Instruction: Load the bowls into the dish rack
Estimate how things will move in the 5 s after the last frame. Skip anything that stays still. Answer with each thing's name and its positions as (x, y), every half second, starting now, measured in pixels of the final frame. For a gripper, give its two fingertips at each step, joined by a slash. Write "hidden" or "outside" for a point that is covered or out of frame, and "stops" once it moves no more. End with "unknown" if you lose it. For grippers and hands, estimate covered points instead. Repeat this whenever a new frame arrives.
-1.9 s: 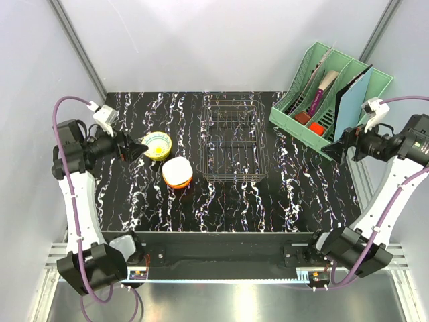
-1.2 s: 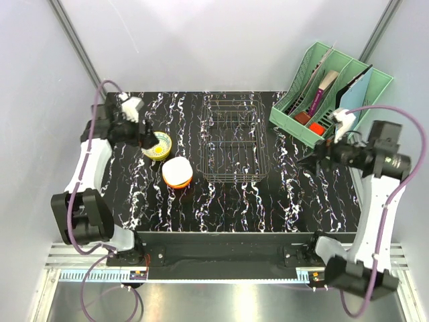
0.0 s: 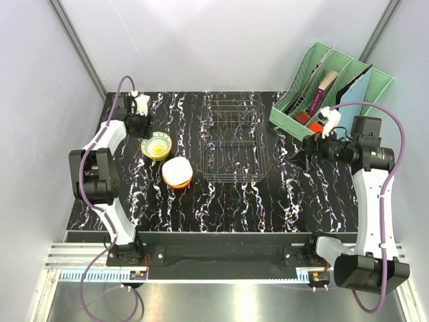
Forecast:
patterned cream bowl: (157, 145) (157, 145) (158, 145) (160, 144) (162, 142) (169, 132) (193, 127) (221, 136) (231, 138) stops
robot's left gripper: (140, 133)/(151, 135) (145, 138)/(150, 139) (148, 141)/(148, 141) (150, 138)/(150, 138) (152, 131)/(152, 131) (158, 122)/(158, 122) (177, 110)/(177, 110) (218, 123)/(218, 123) (226, 122)/(226, 122) stops
robot's right gripper: (290, 160)/(307, 151) (289, 160)/(306, 152) (288, 162)/(305, 154) (287, 161)/(304, 152) (277, 154)/(293, 143) (267, 149)/(280, 139) (253, 130)/(260, 124) (247, 126)/(250, 126) (246, 131)/(246, 134) (242, 135)/(241, 139) (241, 135)/(239, 140)

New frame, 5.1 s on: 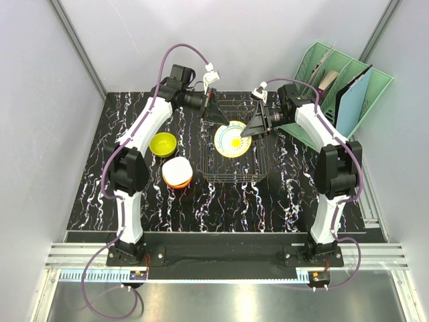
patterned cream bowl: (233, 139) (233, 140) (233, 140) (233, 139) (233, 139) (244, 127) (258, 112) (253, 114) (248, 118) (245, 123) (243, 124)
robot's left gripper: (230, 123)/(230, 123) (230, 123)/(230, 123) (230, 123)/(230, 123) (231, 120)/(230, 126) (207, 107)/(213, 112) (171, 108)/(184, 111) (159, 128)/(173, 130) (153, 131)/(168, 133) (150, 136)/(164, 138) (148, 138)/(162, 141) (147, 140)/(162, 143)
robot's right gripper: (240, 136)/(239, 140) (240, 137)/(239, 140) (240, 138)/(239, 141) (240, 138)/(239, 141) (239, 137)/(242, 139) (245, 127)/(254, 125) (257, 112)/(269, 108) (245, 113)/(257, 105) (248, 111)/(260, 103) (244, 122)/(254, 113) (241, 125)/(251, 116)

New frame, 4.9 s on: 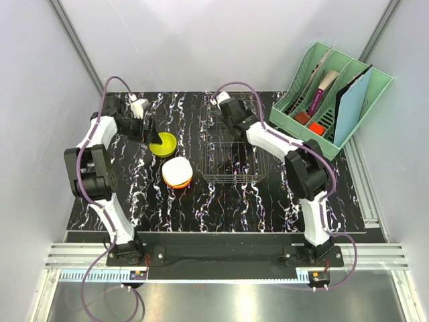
lime green bowl: (163, 145) (163, 145) (163, 145) (163, 145) (163, 145) (163, 145) (163, 145) (162, 145) (160, 146) (174, 142) (194, 137)
robot's left gripper: (147, 140)/(161, 142) (147, 141)/(161, 143) (148, 141)/(161, 143) (148, 143)/(162, 145) (148, 143)/(162, 145) (148, 144)/(162, 146) (148, 144)/(162, 145) (144, 143)/(159, 143) (150, 145)/(154, 145) (155, 144)/(155, 144) (179, 123)/(179, 123)
robot's right gripper: (241, 124)/(252, 115) (239, 126)/(252, 114) (236, 127)/(251, 113) (228, 131)/(243, 115) (239, 117)/(256, 107) (230, 134)/(242, 127) (231, 131)/(242, 123) (235, 124)/(248, 113) (235, 125)/(247, 114) (230, 129)/(241, 120) (220, 129)/(226, 129)

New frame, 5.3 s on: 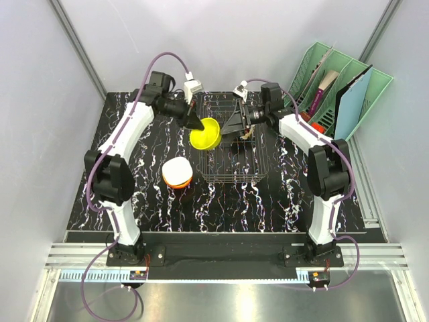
lime green bowl: (206, 134) (208, 136) (209, 136) (211, 136) (213, 138) (214, 137) (215, 137) (215, 138) (213, 141) (211, 143) (214, 136)
robot's left gripper: (203, 127)/(203, 127) (207, 130)/(207, 130) (205, 126)/(205, 126) (210, 127)/(210, 127) (210, 128)/(210, 128) (210, 128)/(210, 128) (212, 128)/(212, 128) (212, 128)/(212, 128) (210, 128)/(212, 130) (201, 118)/(214, 132) (171, 111)/(186, 122)

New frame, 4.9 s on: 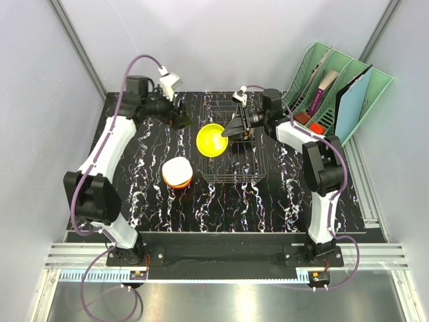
lime green bowl: (212, 140) (218, 126) (229, 109) hidden hidden (217, 112) (217, 113) (215, 118) (214, 120) (213, 122) (212, 125)
robot's left gripper: (179, 112)/(193, 122) (164, 120)/(179, 129) (158, 124)/(174, 133) (153, 131)/(168, 140) (148, 136)/(164, 144) (147, 140)/(162, 148) (146, 142)/(161, 150) stops
robot's right gripper: (222, 135)/(221, 139) (221, 125)/(225, 128) (233, 104)/(244, 103) (219, 108)/(232, 101) (217, 111)/(229, 102) (212, 119)/(222, 109) (212, 120)/(222, 110) (209, 126)/(218, 116) (209, 128)/(219, 118) (209, 129)/(218, 119) (207, 131)/(221, 116)

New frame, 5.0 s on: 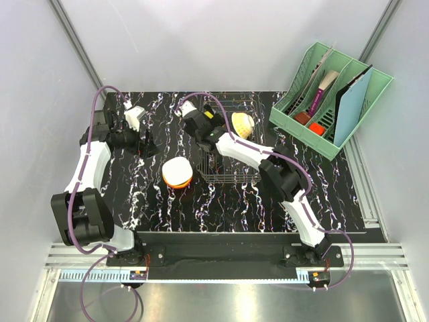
white square bowl: (177, 171) (177, 171) (177, 171) (177, 171) (177, 171) (177, 171) (177, 171) (178, 171) (179, 164) (186, 144) (203, 143)
robot's left gripper: (144, 143)/(159, 151) (145, 143)/(160, 151) (144, 143)/(159, 151) (156, 159)/(169, 169) (162, 162)/(173, 171) (164, 165)/(170, 170) (166, 163)/(168, 164) (167, 163)/(168, 164) (169, 163)/(169, 163) (172, 135)/(172, 135) (193, 135)/(193, 135)
robot's right gripper: (207, 130)/(220, 116) (204, 135)/(217, 119) (201, 126)/(216, 110) (266, 90)/(288, 80) (272, 111)/(294, 98) (273, 109)/(295, 97) (273, 111)/(295, 98) (272, 111)/(294, 99) (272, 112)/(294, 100) (254, 116)/(275, 104) (225, 132)/(237, 129)

